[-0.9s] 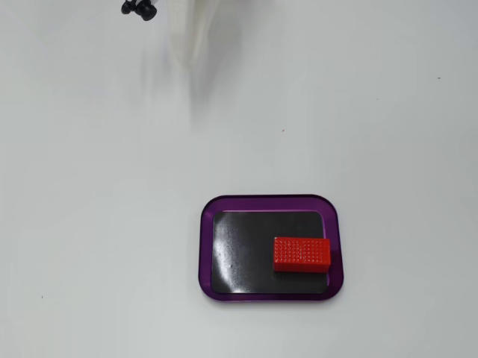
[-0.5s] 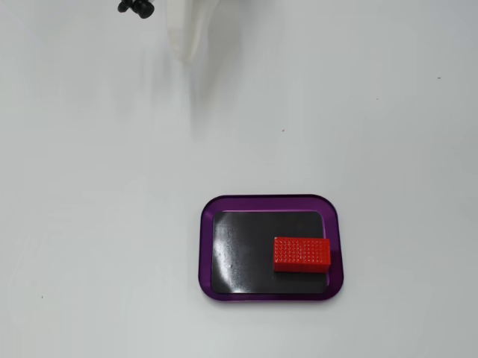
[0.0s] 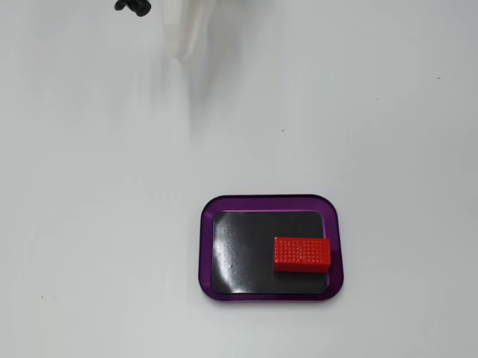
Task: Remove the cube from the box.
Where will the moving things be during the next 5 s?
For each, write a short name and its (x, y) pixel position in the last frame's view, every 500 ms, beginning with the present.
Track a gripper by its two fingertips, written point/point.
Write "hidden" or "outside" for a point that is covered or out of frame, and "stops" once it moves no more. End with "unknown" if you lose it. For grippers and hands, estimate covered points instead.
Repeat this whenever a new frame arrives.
red block: (302, 255) (302, 255) (302, 255) (302, 255) (302, 255) (302, 255) (301, 254) (301, 251) (300, 248) (308, 187) (287, 127)
white robot gripper: (173, 56)/(184, 62) (163, 19)/(200, 20) (192, 59)/(215, 56) (249, 147)/(247, 134) (300, 214)/(292, 185) (320, 258)/(309, 215) (321, 279)/(310, 234) (317, 270)/(310, 235) (314, 260)/(310, 236) (325, 195)/(320, 172) (300, 131)/(297, 113)

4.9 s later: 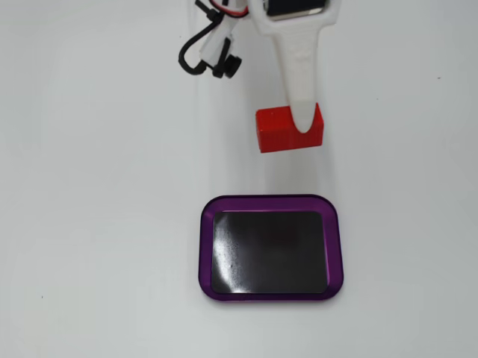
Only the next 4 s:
red block: (290, 128) (275, 123) (269, 127) (279, 151) (289, 174) stops
white robot gripper: (303, 132)/(300, 114) (286, 127)/(283, 111) (279, 122)/(275, 107) (283, 119)/(278, 104) outside outside (167, 35)/(197, 64) (182, 50)/(198, 63) (190, 58)/(199, 63)

